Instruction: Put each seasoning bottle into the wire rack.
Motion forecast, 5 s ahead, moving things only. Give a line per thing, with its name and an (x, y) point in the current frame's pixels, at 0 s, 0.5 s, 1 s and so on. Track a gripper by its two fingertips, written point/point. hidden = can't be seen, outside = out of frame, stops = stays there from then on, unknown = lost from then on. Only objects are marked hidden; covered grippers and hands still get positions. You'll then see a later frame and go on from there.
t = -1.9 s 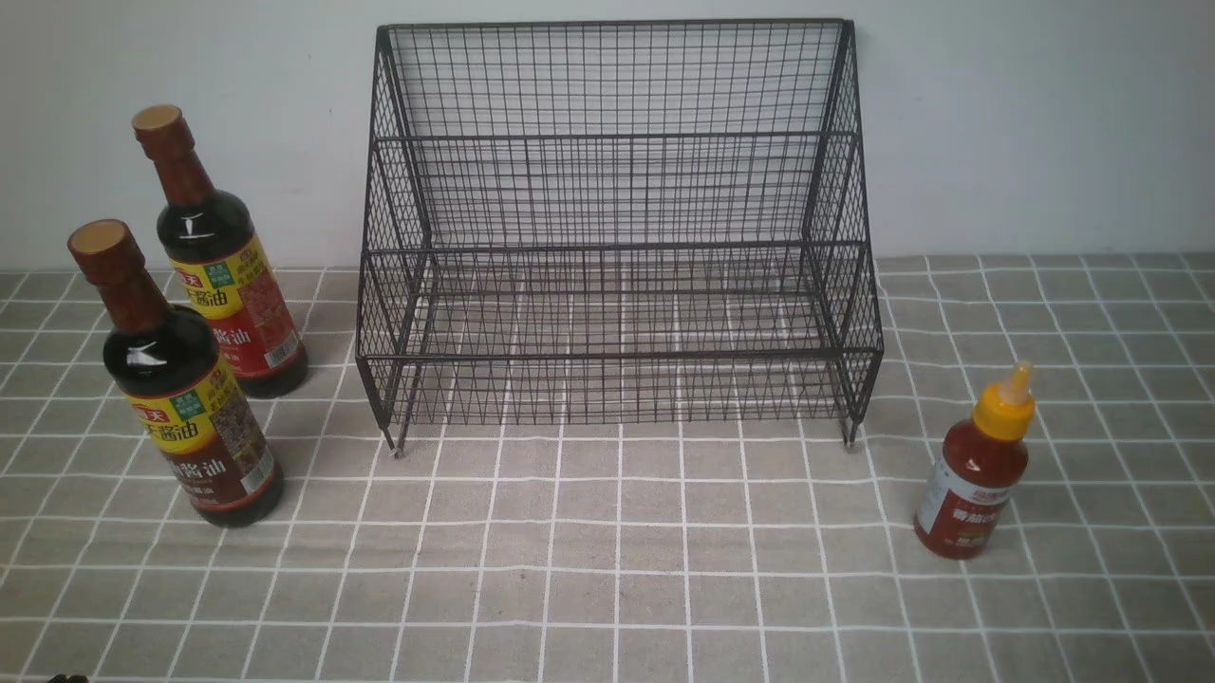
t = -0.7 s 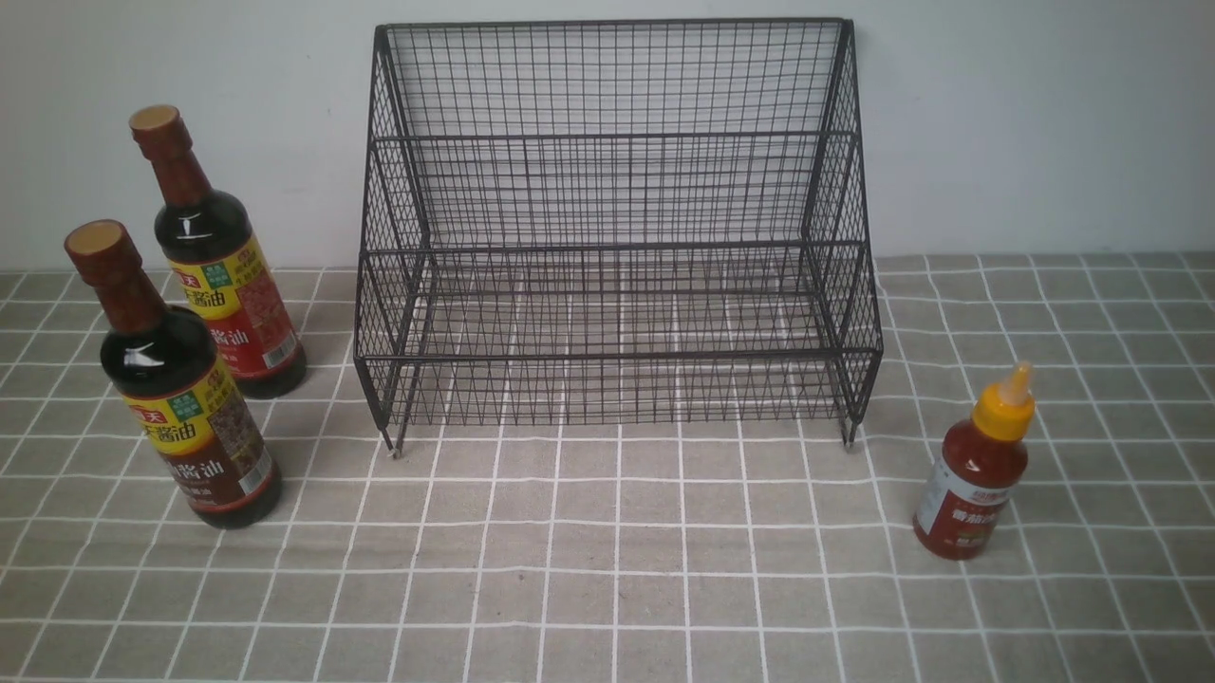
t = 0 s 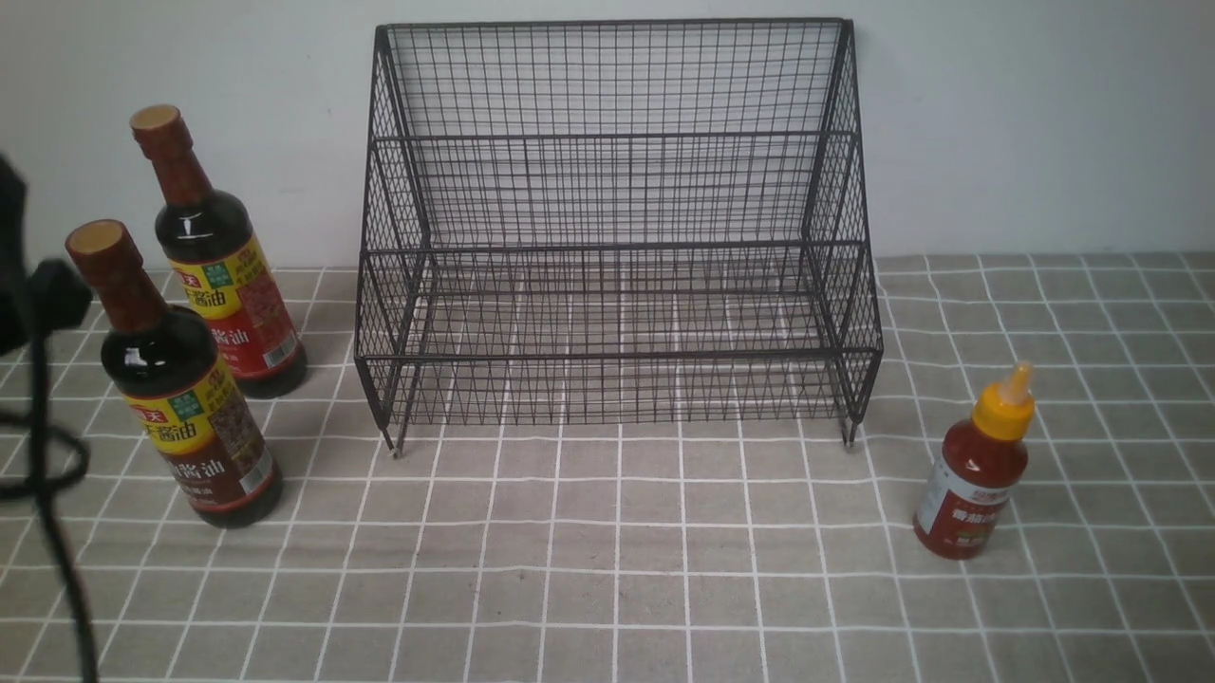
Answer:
soy sauce bottle with brown label: (184, 389) (184, 389) (184, 389) (177, 326) (169, 264) (313, 157) (436, 84) (455, 149) (480, 199) (492, 207) (492, 207)
left gripper: (8, 171)/(80, 285) (137, 167)/(194, 231) (182, 262)/(247, 304) (167, 174)/(220, 218) (152, 85)/(194, 133) outside outside (485, 23)/(530, 39) (503, 63)/(554, 99) (516, 42)/(558, 87) outside

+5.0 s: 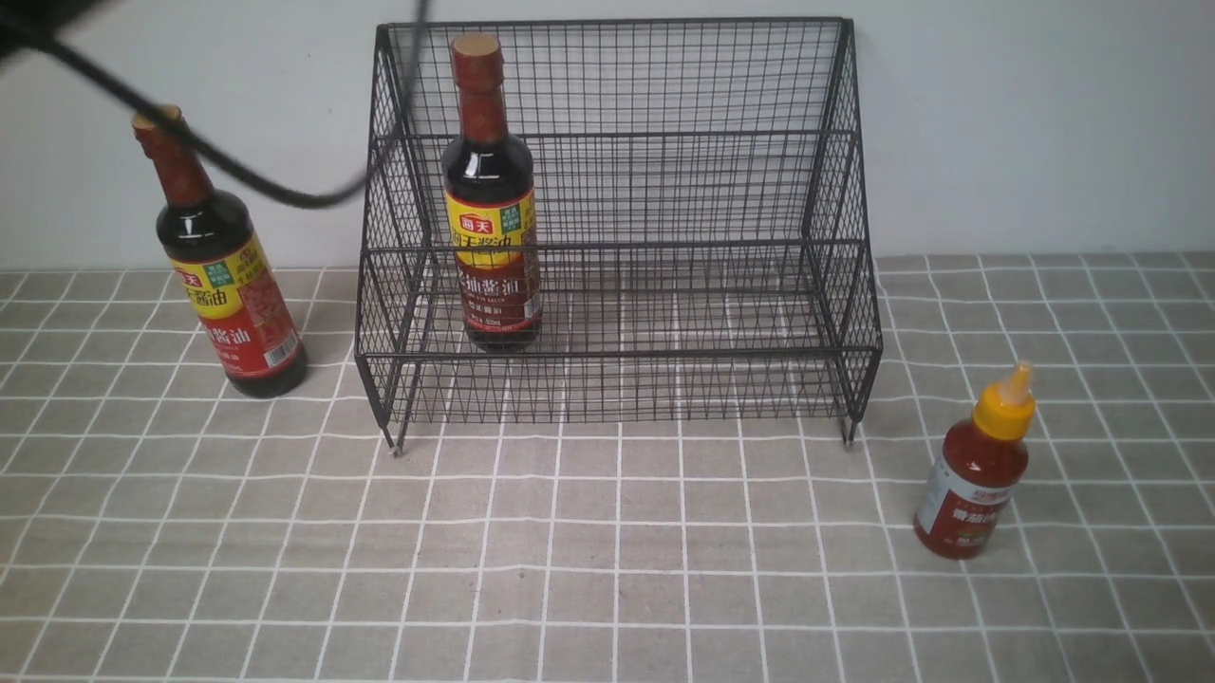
soy sauce bottle with red label: (224, 268) (224, 268) (224, 268) (224, 268) (224, 268) (224, 268) (222, 259) (210, 215) (186, 130) (184, 25) (300, 19)
left gripper: outside outside outside outside outside (219, 88)/(261, 125) (223, 112)/(258, 146) (196, 66)/(231, 100) (182, 42)/(216, 76) outside outside

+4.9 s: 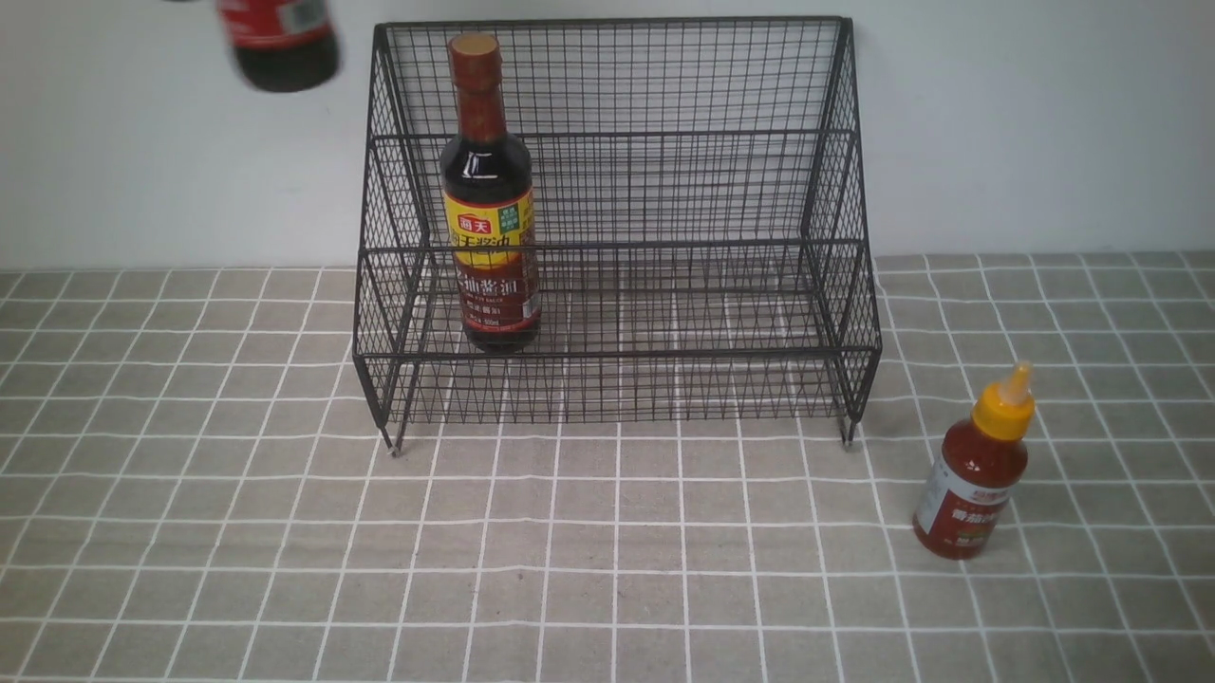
soy sauce bottle with red label: (275, 19) (401, 19) (408, 24) (418, 38) (426, 77) (432, 104) (439, 128) (457, 146) stops

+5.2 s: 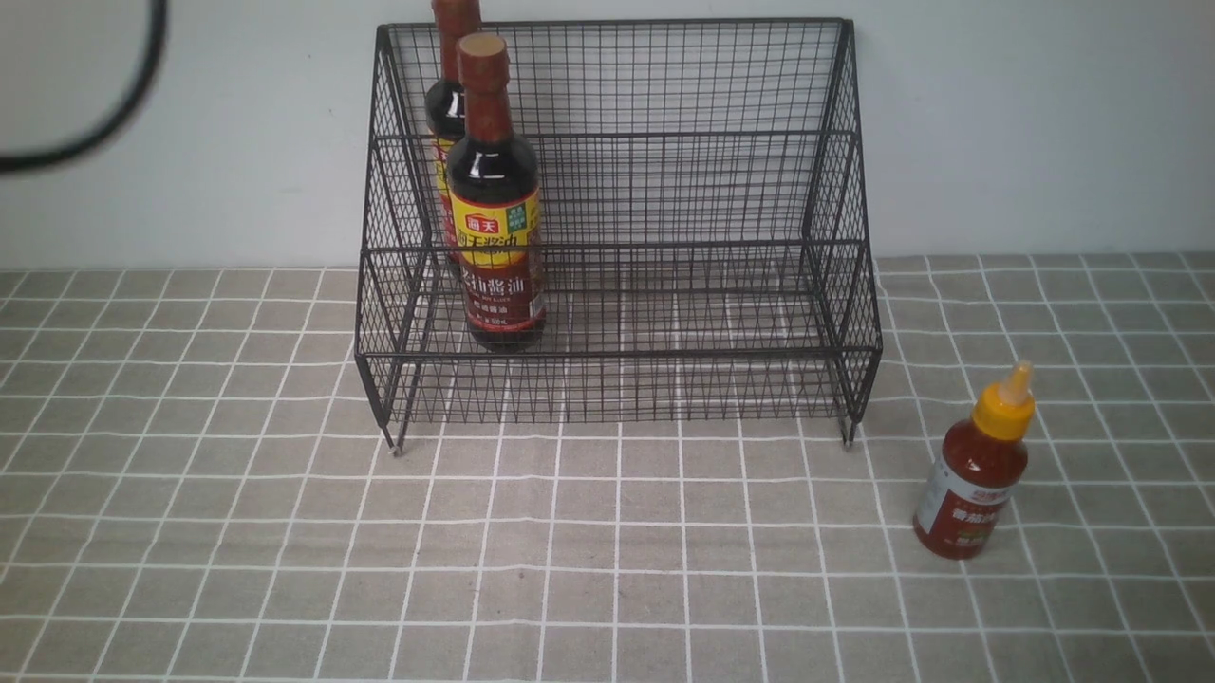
left gripper: outside outside outside outside outside (23, 620)/(49, 622) (30, 640)/(55, 641) (38, 660)/(62, 660) (44, 675)/(66, 675) stops

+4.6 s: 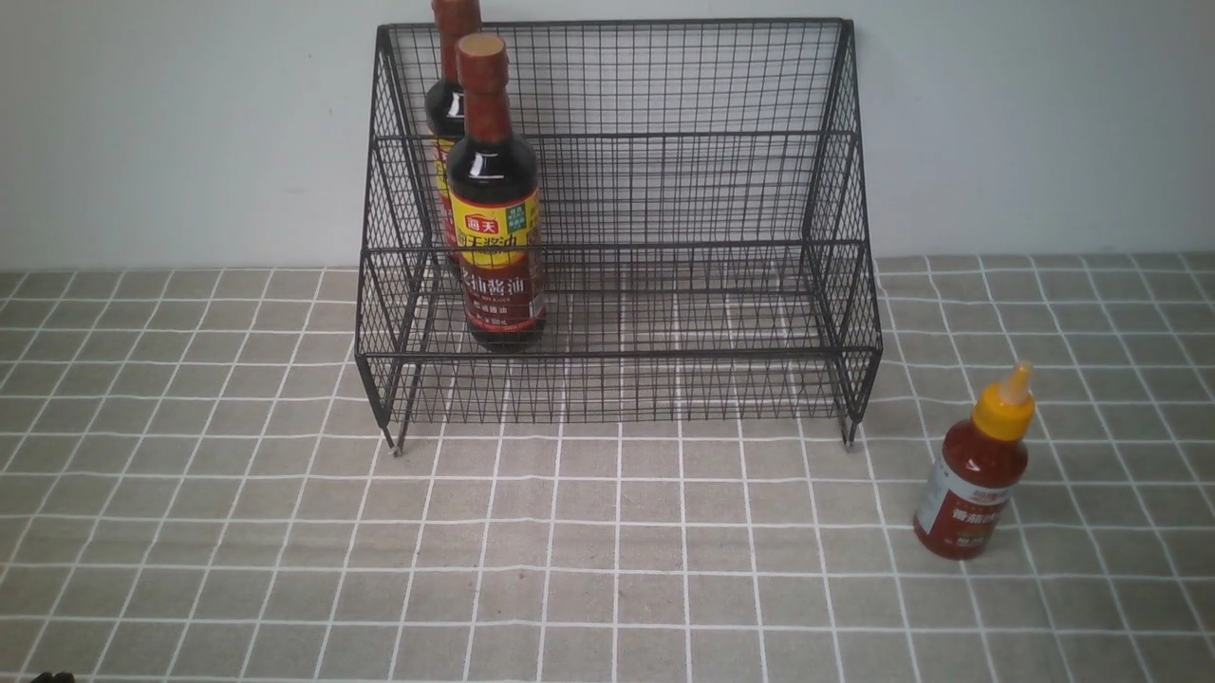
red sauce bottle with yellow cap: (974, 472) (974, 472) (975, 472) (980, 468) (984, 465) (987, 396) (944, 195) (797, 249) (788, 307) (786, 318) (786, 317)
right gripper: outside outside (1143, 433)/(1148, 412) (1077, 426)/(1087, 403) (1011, 418)/(1026, 394) (974, 352)/(992, 328) (936, 156)/(954, 134) (774, 217)/(791, 196) (759, 278)/(777, 254) outside outside

